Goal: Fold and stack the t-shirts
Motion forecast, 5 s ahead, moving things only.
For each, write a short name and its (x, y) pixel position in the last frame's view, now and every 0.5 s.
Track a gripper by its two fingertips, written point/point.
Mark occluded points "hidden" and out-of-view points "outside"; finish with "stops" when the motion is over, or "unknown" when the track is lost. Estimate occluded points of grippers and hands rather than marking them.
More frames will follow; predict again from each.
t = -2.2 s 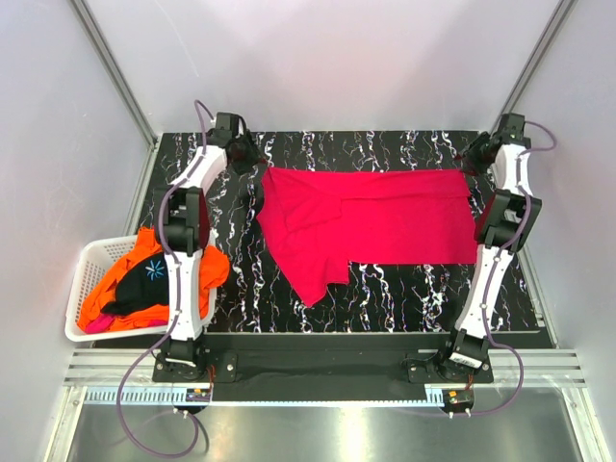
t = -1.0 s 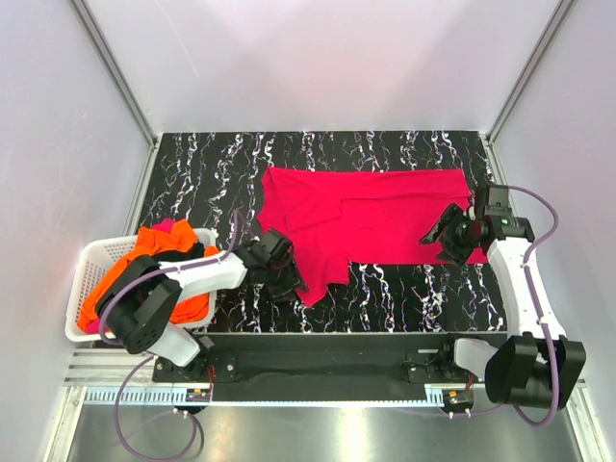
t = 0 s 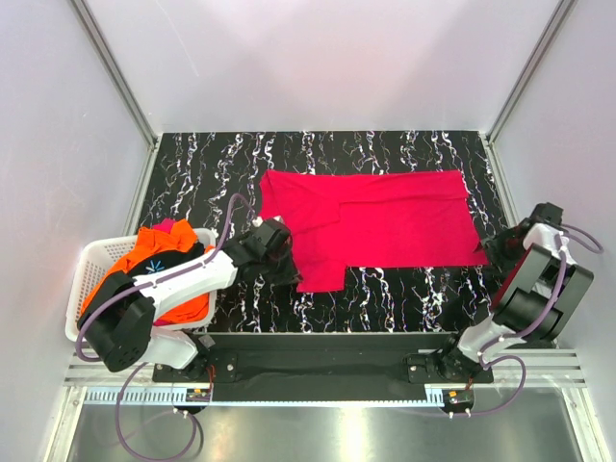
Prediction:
red t-shirt: (363, 223) (363, 223) (363, 224) (365, 220) (368, 208) stops
robot's left gripper: (301, 279)/(301, 279) (304, 276)/(304, 276) (303, 273)/(303, 273) (304, 242)/(304, 242) (296, 190)/(296, 190) (294, 179)/(294, 179) (293, 184)/(293, 184) (291, 181)/(291, 181) (279, 184)/(289, 180) (292, 207)/(298, 204) (292, 213)/(297, 211)
robot's right gripper: (476, 253)/(483, 267) (483, 255)/(489, 267) (487, 258)/(487, 258) (486, 250)/(486, 250) (485, 216)/(485, 216) (480, 205)/(480, 205) (478, 205)/(478, 205) (475, 204)/(475, 204) (472, 189)/(480, 198) (376, 203)/(376, 203) (352, 212)/(352, 212)

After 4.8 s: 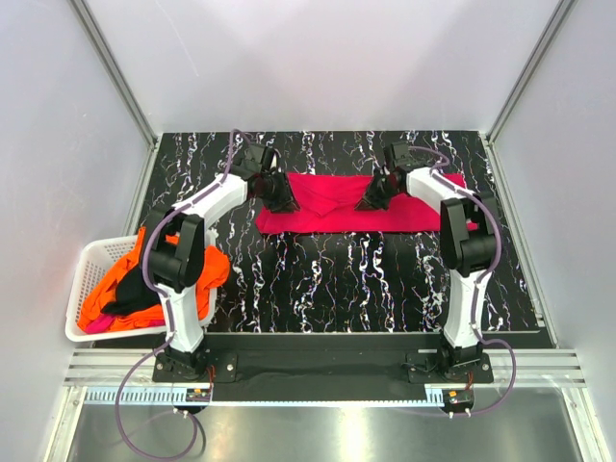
red t-shirt: (367, 204) (367, 204) (367, 204) (367, 204) (367, 204) (367, 204) (366, 203) (357, 210) (344, 223) (333, 233) (331, 231)
robot's left gripper: (293, 210)/(298, 208) (288, 219)/(293, 217) (280, 222)/(285, 220) (270, 227)/(275, 224) (261, 221)/(267, 219) (285, 199)/(285, 199) (297, 206)/(297, 206) (289, 193)/(289, 193) (290, 170)/(290, 170) (294, 167)/(294, 166) (314, 174)/(314, 174)
robot's right gripper: (357, 209)/(357, 209) (349, 205)/(349, 205) (348, 206)/(348, 206) (336, 193)/(336, 193) (331, 213)/(331, 213) (386, 186)/(386, 186) (416, 204)/(416, 204) (398, 230)/(398, 230) (327, 269)/(327, 269) (329, 254)/(329, 254) (352, 261)/(352, 261)

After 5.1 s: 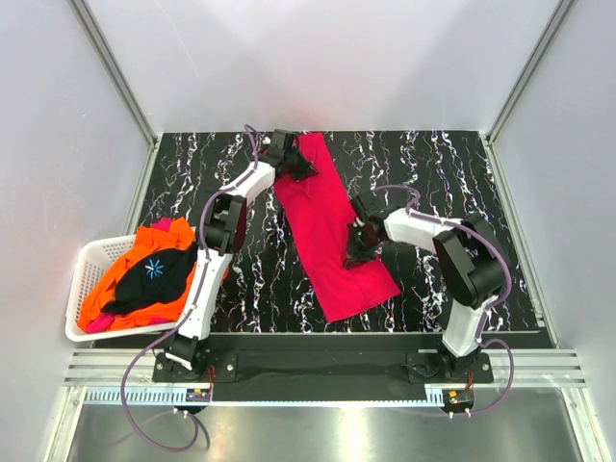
red t-shirt: (330, 231) (315, 235) (312, 235) (312, 234) (312, 234) (312, 234) (312, 234) (312, 234) (313, 238) (314, 242) (313, 245)
robot's left gripper: (316, 172)/(316, 172) (324, 176)/(325, 175) (295, 166)/(305, 162) (270, 294)/(282, 293) (264, 310)/(279, 307) (268, 318)/(281, 314) (272, 320)/(283, 316) (273, 321)/(282, 317) (278, 324)/(278, 324) (280, 328)/(280, 328) (279, 332)/(279, 332)
robot's right gripper: (345, 268)/(345, 268) (315, 277)/(315, 277) (315, 267)/(324, 270) (346, 297)/(363, 304) (355, 311)/(367, 316) (355, 316)/(365, 320) (353, 315)/(361, 318) (352, 315)/(357, 317) (362, 324)/(362, 324) stops

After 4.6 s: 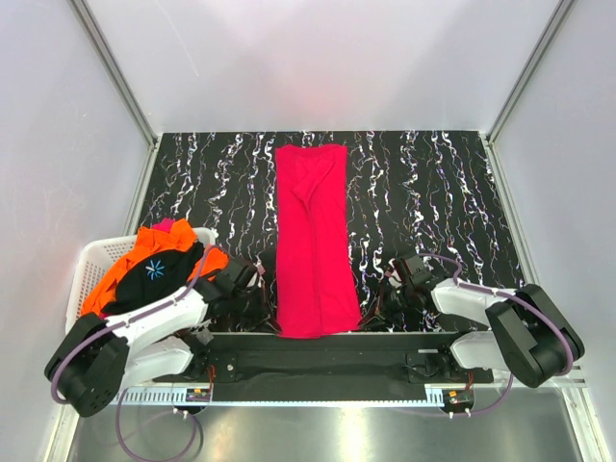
red t-shirt: (314, 244) (313, 245) (312, 228) (312, 212) (311, 204) stops
robot's left gripper: (280, 330)/(280, 330) (279, 331)/(279, 331) (284, 308)/(284, 308) (280, 227)/(280, 227) (275, 203)/(275, 203) (276, 201)/(276, 201) (265, 191)/(273, 186) (289, 233)/(299, 228) (272, 254)/(287, 250) (270, 256)/(283, 252) (275, 255)/(284, 251)
robot's right gripper: (360, 326)/(360, 326) (359, 326)/(359, 326) (355, 313)/(355, 313) (347, 224)/(347, 224) (346, 204)/(346, 204) (344, 201)/(344, 201) (349, 181)/(353, 185) (347, 228)/(356, 234) (350, 244)/(355, 247) (345, 250)/(350, 253) (345, 248)/(348, 249)

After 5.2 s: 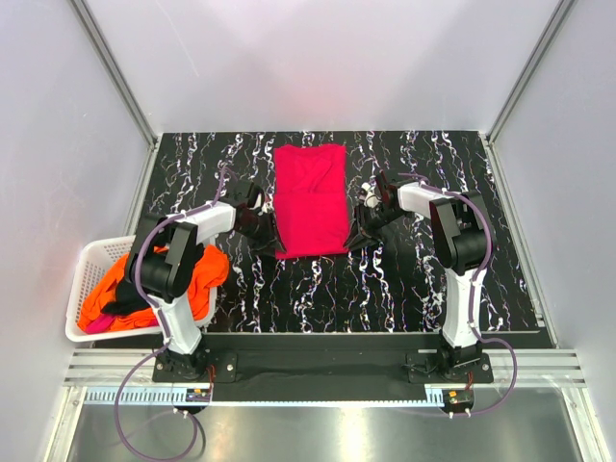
red t-shirt: (311, 202) (311, 202) (314, 208) (317, 219) (317, 219) (317, 219) (317, 219) (317, 219) (321, 224) (326, 236) (327, 223)
robot's left gripper: (277, 254)/(285, 251) (280, 254)/(280, 254) (278, 257)/(278, 257) (277, 272)/(280, 271) (272, 286)/(287, 276) (283, 286)/(293, 269) (285, 282)/(290, 267) (285, 280)/(288, 271) (285, 279)/(285, 279) (288, 290)/(288, 290) (291, 258)/(291, 258)
robot's right gripper: (345, 247)/(349, 249) (348, 249)/(348, 249) (354, 253)/(354, 253) (360, 265)/(360, 266) (355, 275)/(367, 285) (353, 264)/(358, 276) (355, 264)/(359, 276) (355, 265)/(357, 271) (359, 277)/(359, 277) (368, 291)/(368, 291) (369, 272)/(369, 272)

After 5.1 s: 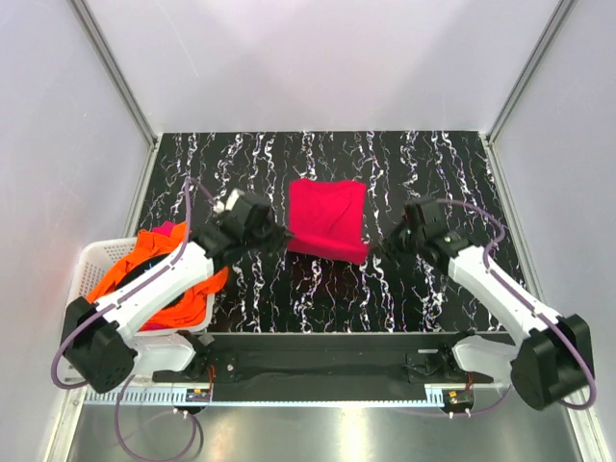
red t-shirt: (327, 219) (324, 211) (325, 201) (328, 199) (333, 215) (336, 247) (336, 247) (337, 235) (341, 233) stops
robot's left gripper: (291, 235)/(291, 235) (292, 183)/(292, 183) (296, 164)/(296, 164) (292, 185)/(292, 185) (297, 235)/(297, 235) (300, 268)/(300, 268) (297, 222)/(297, 222) (309, 199)/(309, 199) (299, 193)/(305, 188) (301, 206)/(313, 203) (299, 215)/(312, 212)
robot's right gripper: (369, 249)/(369, 249) (362, 199)/(362, 199) (363, 182)/(363, 182) (365, 197)/(365, 197) (368, 239)/(368, 239) (380, 273)/(380, 273) (382, 240)/(382, 240) (382, 217)/(382, 217) (386, 207)/(391, 213) (384, 203)/(397, 215) (378, 210)/(392, 222)

